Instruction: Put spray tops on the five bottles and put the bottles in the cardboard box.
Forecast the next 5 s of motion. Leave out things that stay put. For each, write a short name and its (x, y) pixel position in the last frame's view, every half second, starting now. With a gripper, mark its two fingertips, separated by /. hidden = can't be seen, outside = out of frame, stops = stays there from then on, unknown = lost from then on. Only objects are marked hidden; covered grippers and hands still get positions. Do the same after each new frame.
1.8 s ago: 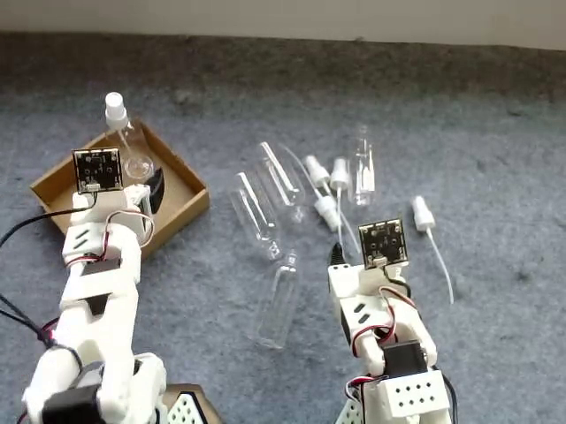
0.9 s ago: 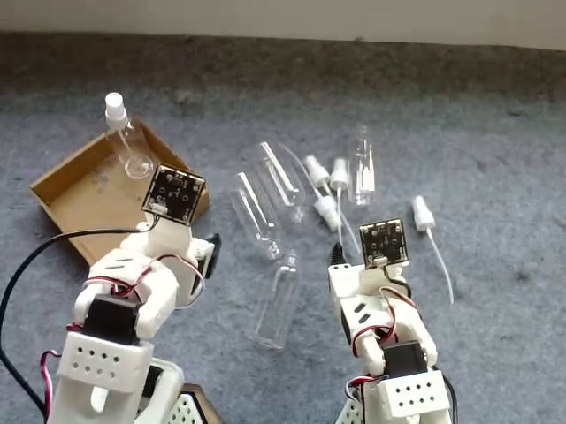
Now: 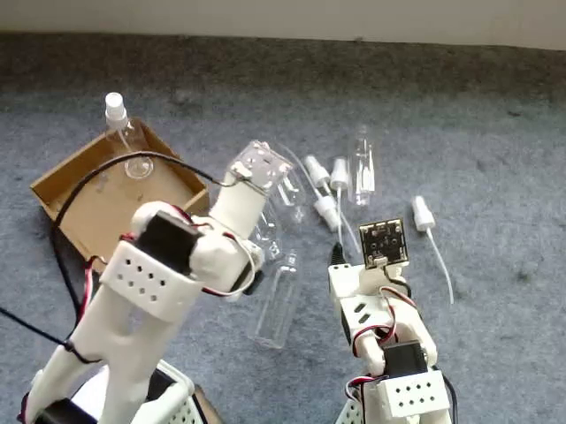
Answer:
clear plastic bottle: (278, 300) (278, 300) (278, 300) (279, 301) (280, 299) (290, 287) (308, 275) (315, 272) (313, 271) stops
left gripper: (232, 261)/(260, 278) (254, 284)/(295, 303) (267, 291)/(313, 311) (269, 292)/(315, 313) (270, 292)/(307, 309) (278, 277)/(310, 291) (262, 257)/(290, 266) (255, 250)/(281, 260) (265, 250)/(294, 266) (275, 251)/(306, 271) (283, 253)/(314, 278)
right gripper: (337, 243)/(343, 245) (337, 243)/(343, 245) (337, 243)/(343, 245) (337, 243)/(343, 245) (337, 243)/(343, 245) (337, 243)/(343, 245) (337, 243)/(343, 245) (359, 245)/(366, 247) (397, 250)/(404, 252) (434, 254)/(442, 256) (455, 249)/(462, 252)

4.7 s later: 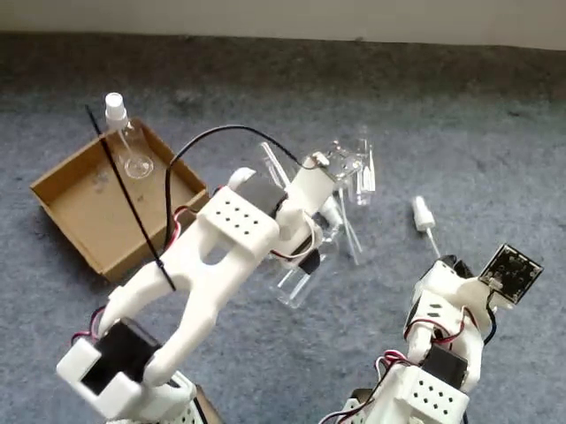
clear plastic bottle: (310, 269) (310, 269) (310, 269) (308, 265) (305, 238) (286, 221) (246, 232) (239, 236) (223, 225) (230, 226) (244, 231)
left gripper: (279, 251)/(311, 274) (285, 255)/(316, 282) (290, 259)/(320, 289) (293, 258)/(319, 285) (292, 234)/(320, 257) (271, 217)/(302, 238) (227, 229)/(264, 246) (221, 234)/(261, 252) (205, 220)/(251, 234) (212, 220)/(260, 234) (227, 225)/(274, 240)
right gripper: (449, 255)/(457, 258) (458, 245)/(466, 248) (467, 235)/(474, 239) (471, 231)/(477, 234) (468, 230)/(474, 233) (463, 229)/(469, 232) (462, 228)/(468, 231) (462, 228)/(468, 231) (439, 222)/(446, 224) (428, 221)/(439, 223) (422, 222)/(437, 224)

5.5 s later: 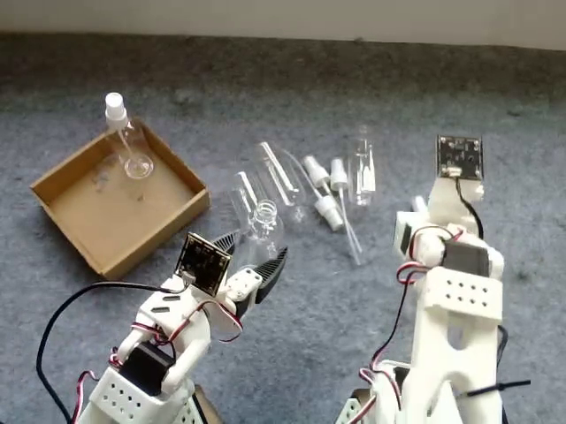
clear plastic bottle: (258, 236) (274, 260) (283, 267) stops
white spray top with tube: (430, 232) (430, 232) (430, 232) hidden (428, 232) (428, 232) hidden (410, 238) (413, 240) (424, 238) (421, 238)
left gripper: (241, 230)/(287, 246) (256, 251)/(302, 272) (264, 257)/(308, 281) stops
right gripper: (416, 223)/(435, 224) (414, 206)/(446, 208) (404, 194)/(444, 196) (411, 218)/(447, 216) (411, 224)/(447, 219) (410, 225)/(441, 222) (409, 228)/(440, 226) (403, 246)/(433, 237) (408, 247)/(436, 238) (418, 239)/(440, 231) (421, 220)/(449, 219)

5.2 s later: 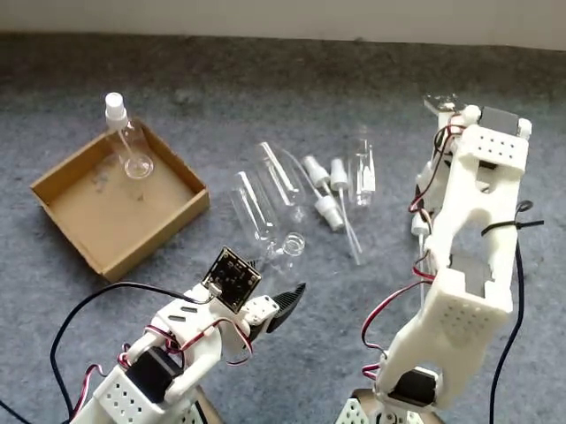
clear plastic bottle: (282, 268) (282, 268) (282, 268) (282, 268) (282, 268) (282, 268) (282, 268) (282, 268) (282, 268) (283, 263) (286, 252)
white spray top with tube: (420, 238) hidden hidden hidden (413, 228) (413, 228) hidden hidden hidden (442, 177) (440, 167)
left gripper: (263, 259)/(306, 283) (263, 259)/(306, 283) (263, 259)/(306, 283) (263, 259)/(306, 283) (263, 259)/(306, 283) (263, 259)/(306, 283) (263, 259)/(306, 283) (263, 259)/(306, 283) (263, 259)/(306, 283) (263, 252)/(309, 276) (265, 236)/(316, 260)
right gripper: (423, 212)/(453, 215) (399, 242)/(439, 238) (406, 230)/(442, 229) (413, 218)/(446, 219) (413, 213)/(445, 213) (405, 217)/(437, 215) (402, 222)/(431, 221) (403, 219)/(426, 220) (416, 192)/(436, 194) (431, 158)/(455, 160) (426, 149)/(458, 149)

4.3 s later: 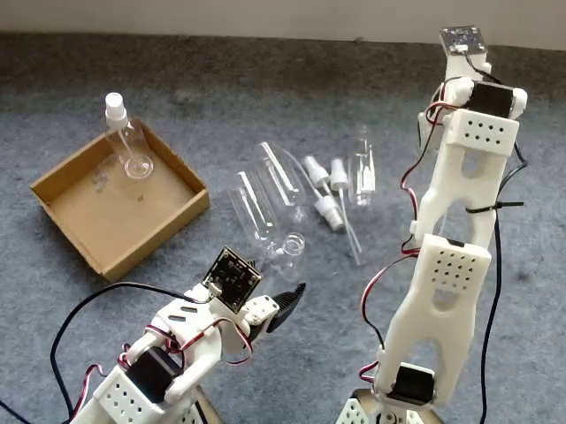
clear plastic bottle: (282, 268) (285, 256) (288, 245) (293, 241) (308, 270) (324, 298) (318, 302) (310, 294) stops
white spray top with tube: (442, 181) (441, 171) (440, 161) (438, 156) (434, 173) (430, 189) (434, 193) (409, 218) (392, 215) (396, 217) (410, 221)
left gripper: (263, 259)/(306, 283) (265, 242)/(313, 267) (266, 226)/(320, 250) (272, 218)/(328, 244) (295, 246)/(340, 279) (317, 274)/(352, 313) (312, 281)/(345, 320) (301, 272)/(339, 309) stops
right gripper: (432, 162)/(454, 164) (428, 152)/(457, 154) (423, 143)/(459, 143) (419, 139)/(461, 138) (420, 153)/(459, 156) (420, 168)/(457, 174) (422, 173)/(461, 181) (394, 201)/(440, 206) (377, 196)/(416, 200) (380, 199)/(422, 202) (394, 204)/(441, 207)

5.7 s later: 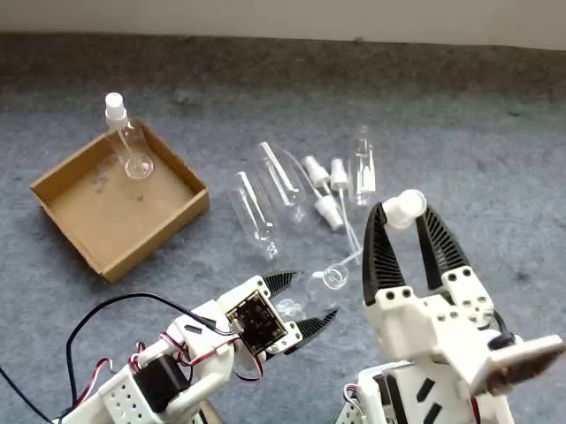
clear plastic bottle: (310, 294) (310, 294) (310, 294) (310, 294) (298, 278) (294, 272) (293, 271) (278, 249) (260, 222) (249, 201) (259, 204)
white spray top with tube: (393, 220) (402, 223) (394, 223) (382, 222) (346, 236) (322, 247) (316, 246) (293, 224) (265, 198) (246, 178) (257, 184)
left gripper: (301, 272)/(339, 309) (301, 272)/(339, 309) (301, 272)/(339, 309) (301, 272)/(339, 309) (287, 256)/(327, 291) (280, 250)/(321, 285) (280, 250)/(320, 285) (261, 229)/(308, 257) (236, 204)/(293, 220) (220, 184)/(284, 195) (231, 187)/(295, 203)
right gripper: (380, 202)/(422, 202) (387, 206)/(432, 210) (380, 206)/(422, 209) (368, 205)/(408, 208) (332, 224)/(370, 221) (310, 235)/(338, 222) (302, 245)/(342, 223) (304, 245)/(338, 228) (307, 243)/(328, 233) (307, 246)/(317, 242) (301, 258)/(307, 257)

